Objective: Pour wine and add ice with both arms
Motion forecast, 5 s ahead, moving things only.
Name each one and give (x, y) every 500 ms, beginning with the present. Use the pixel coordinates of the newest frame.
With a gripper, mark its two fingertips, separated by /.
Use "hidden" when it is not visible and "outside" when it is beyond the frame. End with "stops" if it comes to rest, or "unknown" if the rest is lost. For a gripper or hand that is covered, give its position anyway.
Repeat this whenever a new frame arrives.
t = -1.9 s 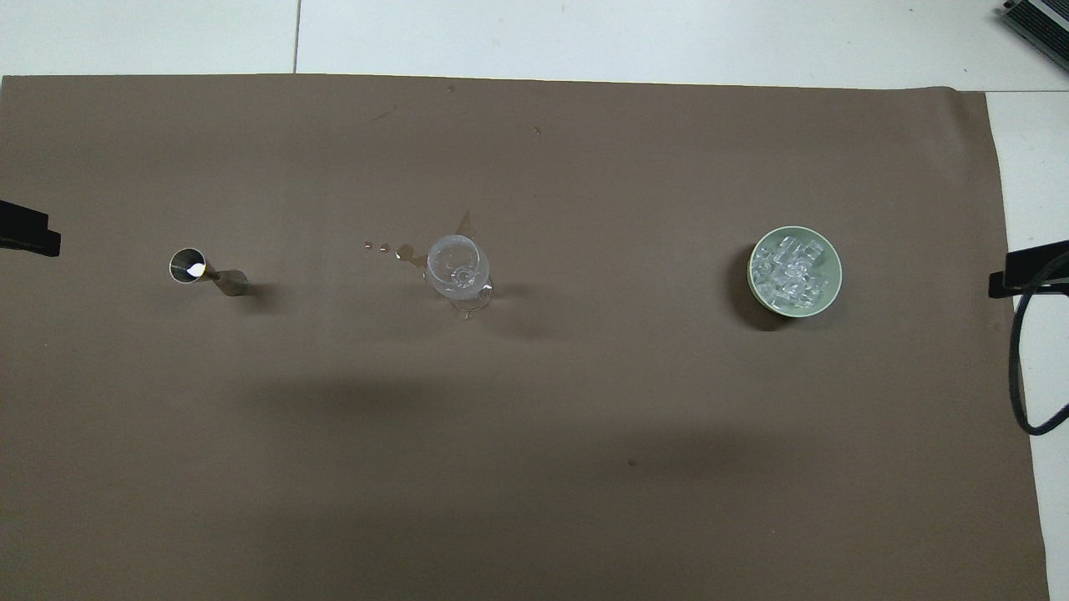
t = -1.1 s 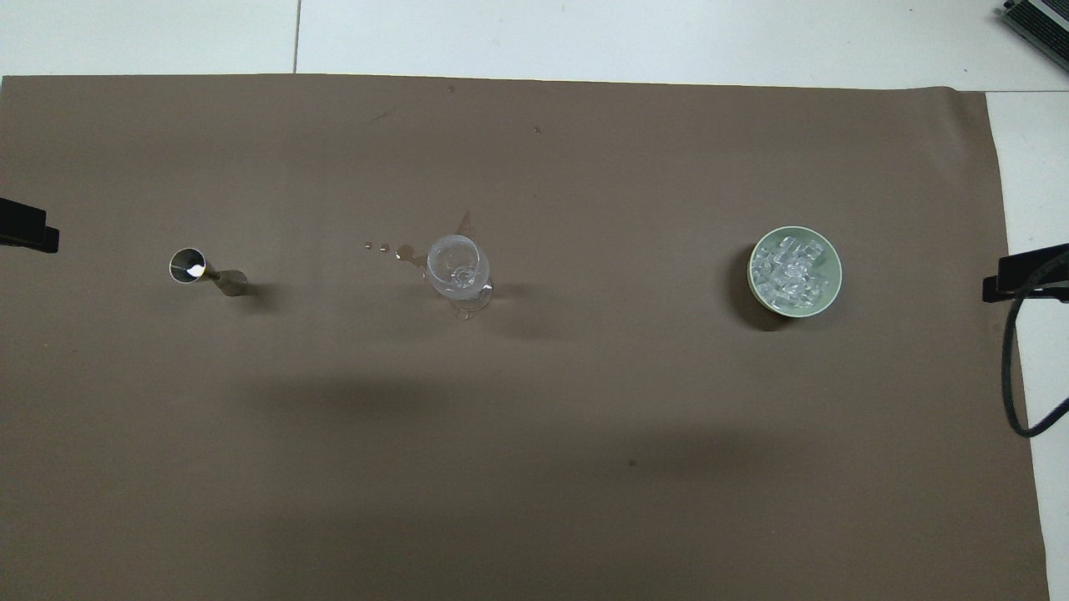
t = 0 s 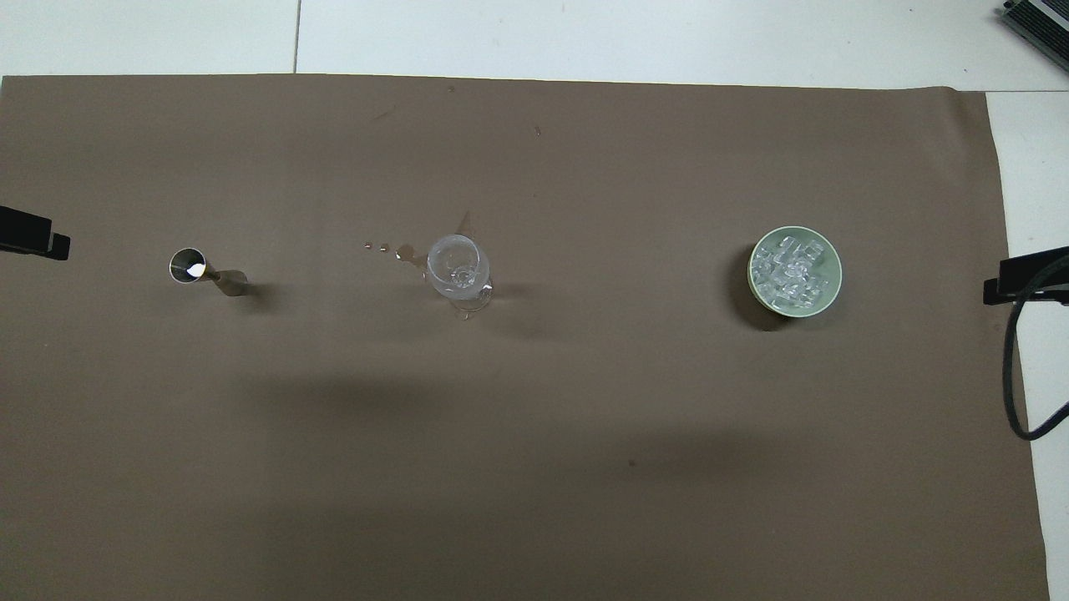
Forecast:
robot's left gripper: (57, 246)/outside (25, 272)/outside (31, 281)/outside (54, 298)/(47, 250) (92, 307)/(94, 256) (112, 317)/(120, 265) (138, 304)/(143, 250) (172, 303)/(175, 248) (186, 293)/(185, 237) (198, 297)/(196, 241) (211, 296)/(211, 243)

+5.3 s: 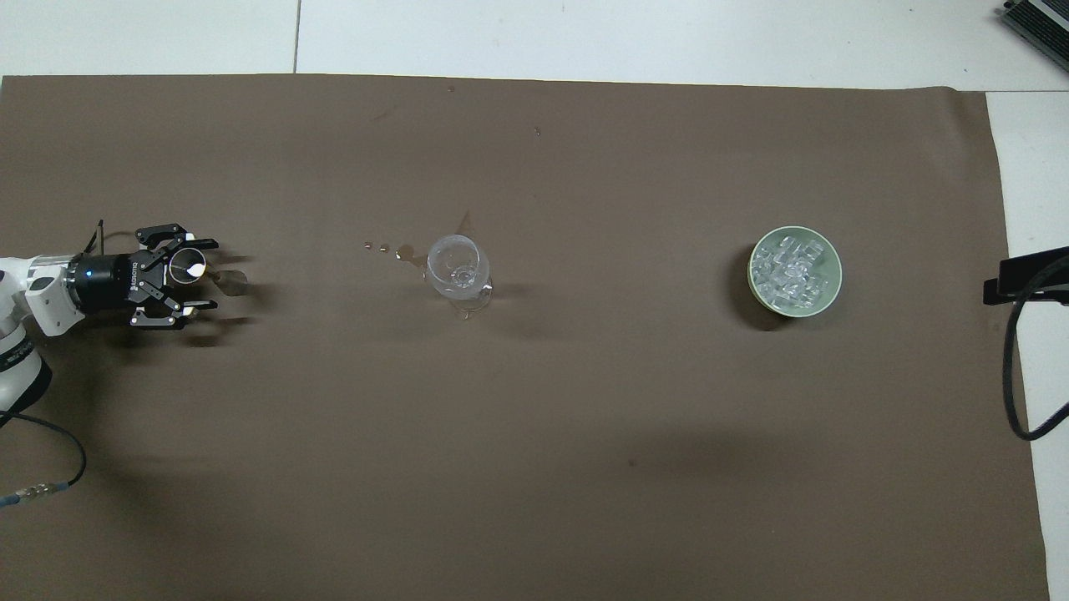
metal jigger: (205, 272) (205, 272) (205, 272) (205, 272) (205, 273) (206, 271) (208, 256) (209, 227) (282, 205) (330, 209) (358, 216)
robot's left gripper: (213, 299)/(213, 244) (219, 293)/(219, 250) (219, 292)/(219, 252) (221, 288)/(222, 257) (222, 282)/(223, 265) (223, 281)/(223, 267) (222, 263)/(223, 249) (220, 237)/(222, 220) (298, 219)/(300, 202) (348, 220)/(350, 203) (371, 228)/(374, 211)

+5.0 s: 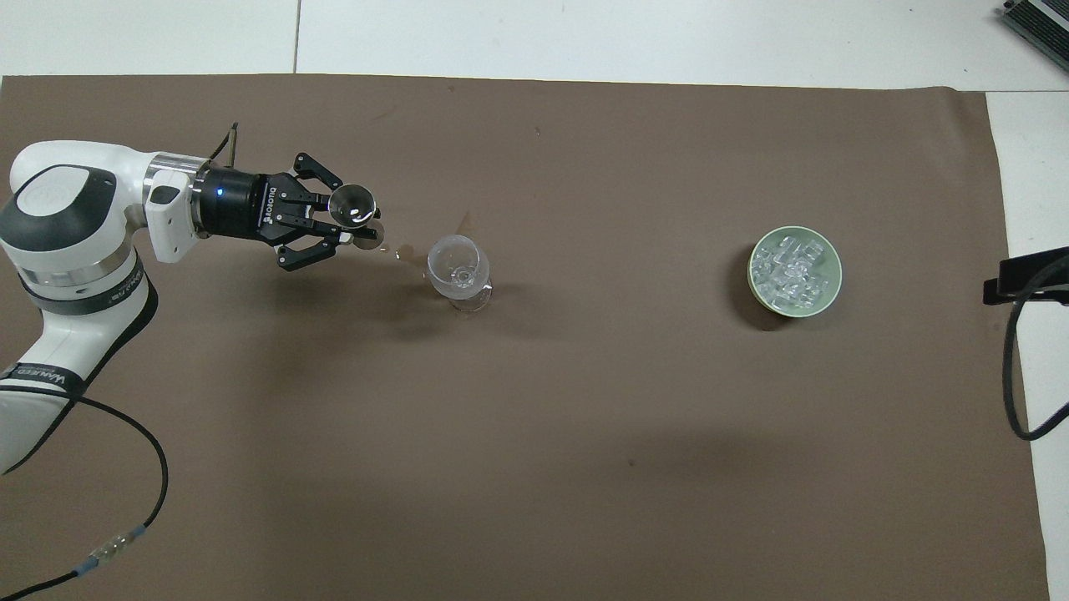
metal jigger: (357, 215) (359, 237) (376, 245) (382, 240) (385, 229) (383, 228) (397, 232) (410, 234) (413, 239) stops
robot's left gripper: (371, 227)/(373, 210) (373, 251)/(375, 234) (388, 256)/(390, 240) (394, 251)/(395, 235) (395, 239)/(396, 222) (387, 238)/(387, 221) (399, 244)/(399, 228) (409, 247)/(409, 231) (406, 251)/(406, 235) (407, 257)/(407, 241) (406, 261)/(405, 244)

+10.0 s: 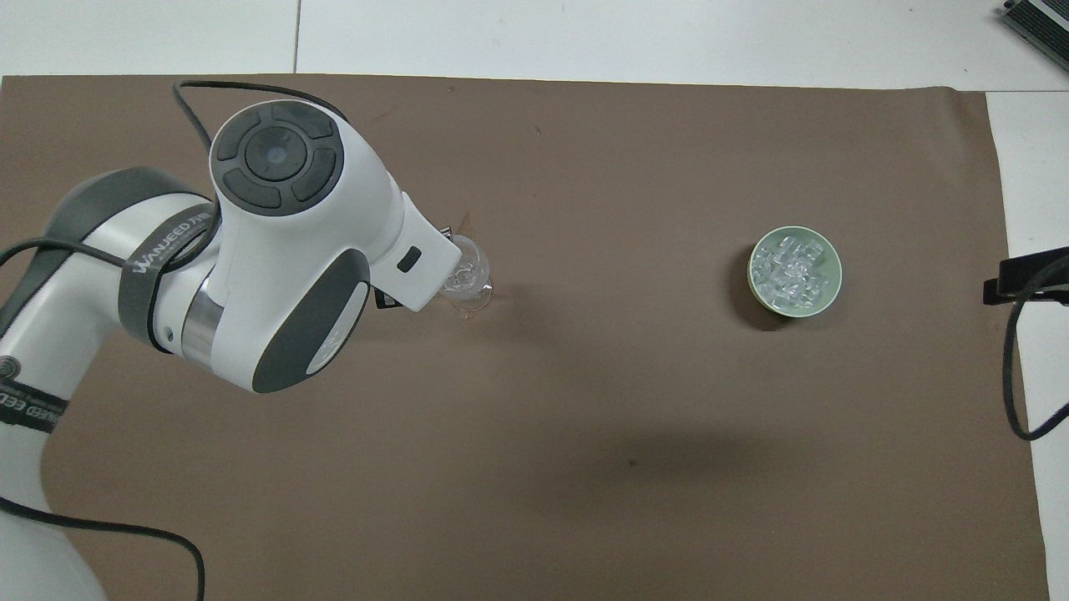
metal jigger: (429, 250) (429, 249) (353, 221) (257, 209) (205, 239) (170, 260) (157, 271) (153, 280) (160, 283) stops
robot's left gripper: (399, 260)/(397, 243) (398, 259)/(395, 242) (336, 238)/(334, 222) (246, 223)/(246, 207) (211, 255)/(213, 240) (185, 273)/(187, 259) (171, 280)/(172, 267) (172, 287)/(173, 274) (178, 289)/(178, 276) stops
robot's right gripper: outside/(992, 293) outside/(992, 293) outside/(992, 293) outside/(992, 293) outside/(992, 293) outside/(992, 293) outside/(992, 293) outside/(994, 293) (1028, 270)/(939, 263) (904, 251)/(833, 253) (853, 256)/(790, 260)

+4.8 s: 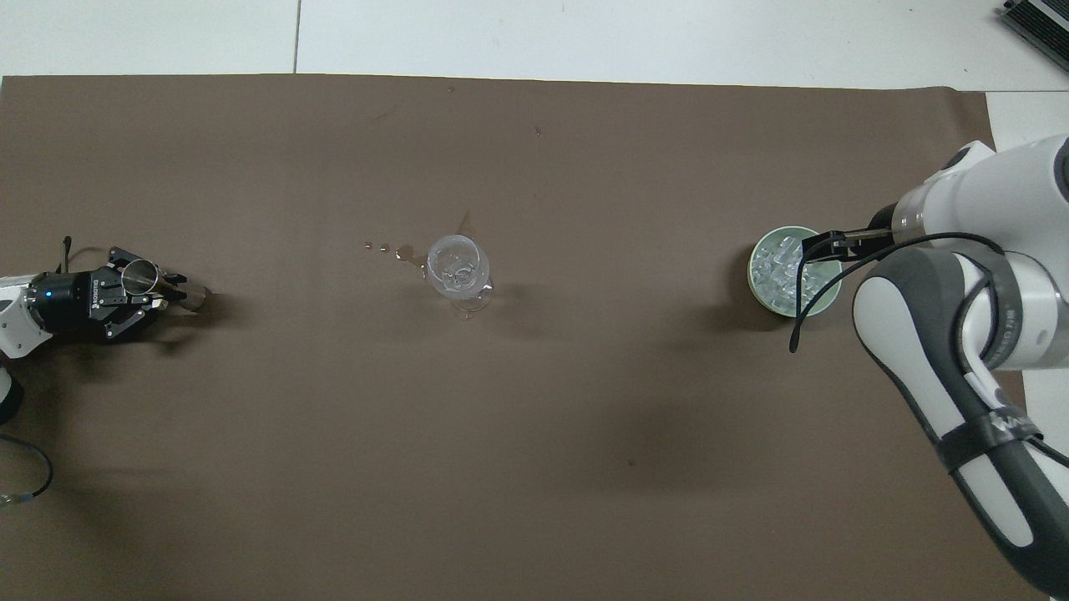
robot's left gripper: (181, 291)/(180, 278) (185, 296)/(185, 278) (179, 306)/(178, 268) (124, 310)/(124, 269) (36, 305)/(41, 262) (89, 258)/(88, 224) (153, 238)/(117, 224) (93, 255)/(19, 252) (69, 275)/outside (82, 264)/outside (104, 246)/(7, 249)
robot's right gripper: (873, 251)/(807, 255) (837, 268)/(777, 273) (829, 270)/(771, 275) (812, 274)/(780, 277) (807, 275)/(785, 277) (805, 274)/(791, 275) (822, 262)/(806, 263) (820, 261)/(803, 261) (732, 275)/(715, 274) (630, 285)/(613, 281) (533, 261)/(516, 253)

